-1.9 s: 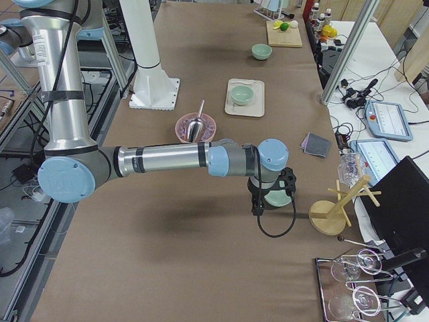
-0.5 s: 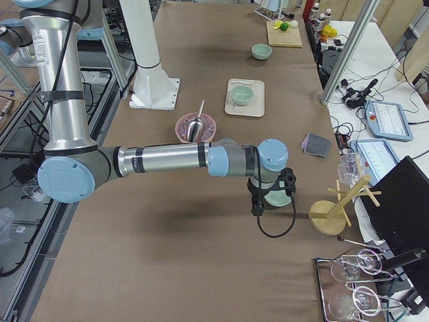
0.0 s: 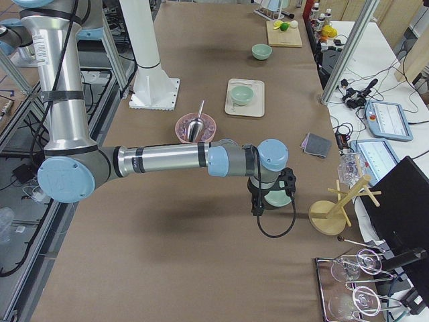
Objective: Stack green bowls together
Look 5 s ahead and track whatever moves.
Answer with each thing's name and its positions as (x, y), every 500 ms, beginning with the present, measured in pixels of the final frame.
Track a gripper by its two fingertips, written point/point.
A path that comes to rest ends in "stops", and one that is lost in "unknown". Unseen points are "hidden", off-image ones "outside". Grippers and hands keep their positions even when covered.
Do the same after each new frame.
robot's left gripper: outside/(250, 2) outside/(251, 2) outside/(251, 2) outside/(251, 2) outside/(251, 2) outside/(252, 2) (255, 2)/(254, 8) (256, 11)/(255, 16) (257, 20)/(257, 25) (258, 33)/(259, 37) (257, 41)/(257, 46)
robot's right gripper: (252, 188)/(254, 211) (252, 188)/(254, 211) (252, 187)/(254, 210) (252, 187)/(255, 210) (253, 185)/(256, 208) (255, 178)/(259, 201) (261, 169)/(266, 191) (262, 173)/(267, 195) (261, 179)/(265, 201) (264, 179)/(269, 201) (271, 183)/(276, 205)

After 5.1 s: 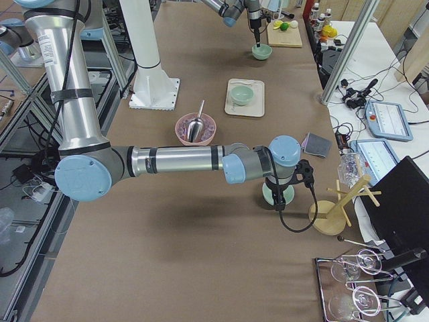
green bowl: (261, 52) (260, 51) (259, 49) (259, 51) (260, 56) (261, 60) (259, 61) (258, 62) (255, 64) (250, 72) (244, 79)
green bowl: (278, 193) (278, 193) (278, 193) (278, 193) (278, 193) (278, 193) (278, 193) (278, 193) (279, 189) (280, 178) (282, 168)
robot's left gripper: (256, 42)/(257, 47) (256, 46)/(256, 48) (256, 46)/(256, 46) (259, 44)/(259, 44) (260, 51)/(260, 51) (256, 57)/(257, 57) (253, 59)/(253, 59) (252, 59)/(252, 59) (252, 59)/(252, 59) (247, 61)/(247, 61) (238, 75)/(238, 75)
robot's right gripper: (272, 183)/(277, 205) (273, 183)/(278, 206) (274, 184)/(279, 206) (276, 187)/(282, 209) (273, 190)/(278, 211) (278, 191)/(283, 212) (274, 194)/(278, 214) (272, 197)/(275, 212) (273, 203)/(273, 204) (278, 190)/(278, 191) (281, 181)/(281, 182)

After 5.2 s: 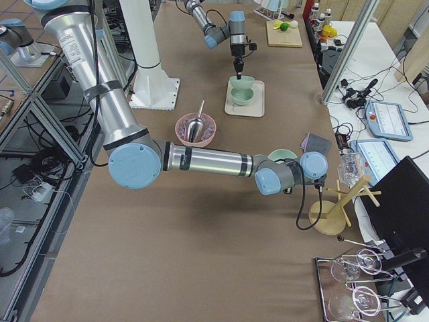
green bowl: (242, 82) (242, 88) (242, 93) stops
green bowl: (283, 163) (284, 156) (284, 148) (276, 115) (262, 99) (249, 84) (243, 81) (243, 88) stops
robot's left gripper: (238, 79)/(239, 79) (239, 82)/(240, 82) (239, 79)/(242, 80) (248, 60)/(253, 61) (255, 45)/(260, 45) (258, 40)/(263, 40) (258, 41)/(263, 41) (258, 40)/(263, 40) (258, 40)/(263, 40) (260, 37)/(266, 37) (269, 17)/(274, 17)
robot's right gripper: (282, 179)/(282, 180) (283, 177)/(283, 178) (284, 165)/(284, 166) (277, 130)/(277, 131) (265, 108)/(265, 109) (252, 98)/(253, 99) (247, 95)/(248, 95) (247, 95)/(247, 96) (246, 88)/(250, 97) (254, 78)/(260, 93) (278, 105)/(281, 122)

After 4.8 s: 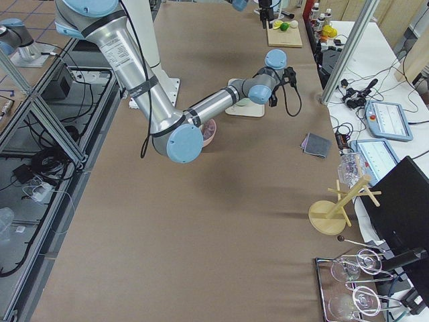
robot's left gripper: (265, 28)/(270, 28) outside/(275, 2) outside outside outside outside stops
robot's right gripper: (267, 91)/(272, 106) (287, 132)/(291, 149) (274, 179)/(283, 196) (257, 201)/(265, 222) (249, 215)/(257, 236) (249, 217)/(255, 239) (251, 197)/(254, 219) (248, 195)/(249, 217) (247, 195)/(249, 218) (245, 200)/(246, 223) (245, 201)/(245, 223)

